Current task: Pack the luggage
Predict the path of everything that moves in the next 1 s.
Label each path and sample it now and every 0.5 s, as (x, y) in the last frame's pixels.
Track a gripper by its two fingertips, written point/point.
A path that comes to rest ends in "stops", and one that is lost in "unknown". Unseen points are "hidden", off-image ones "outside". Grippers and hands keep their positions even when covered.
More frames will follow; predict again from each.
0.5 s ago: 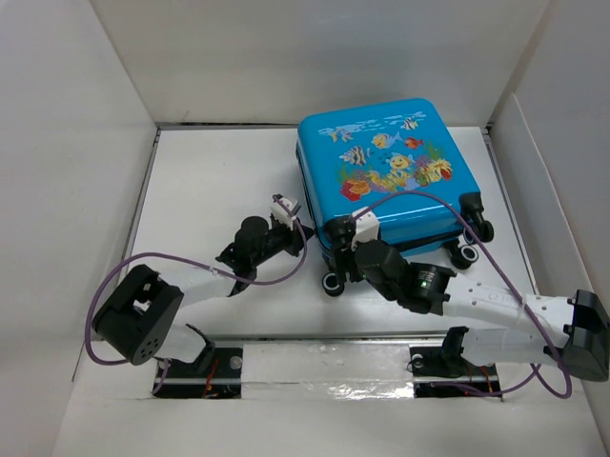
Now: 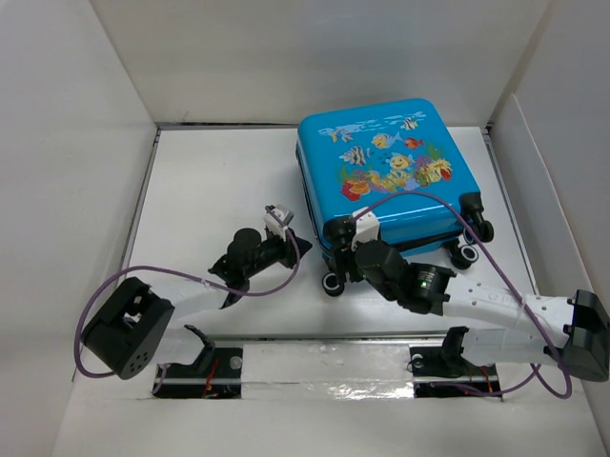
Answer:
blue fish-print suitcase: (389, 184) (376, 191) (372, 193)
robot's left gripper: (309, 242)/(311, 244) (254, 217)/(280, 220) (214, 207)/(241, 207)
robot's right gripper: (329, 260)/(352, 249) (303, 266)/(325, 251) (331, 238)/(364, 216)

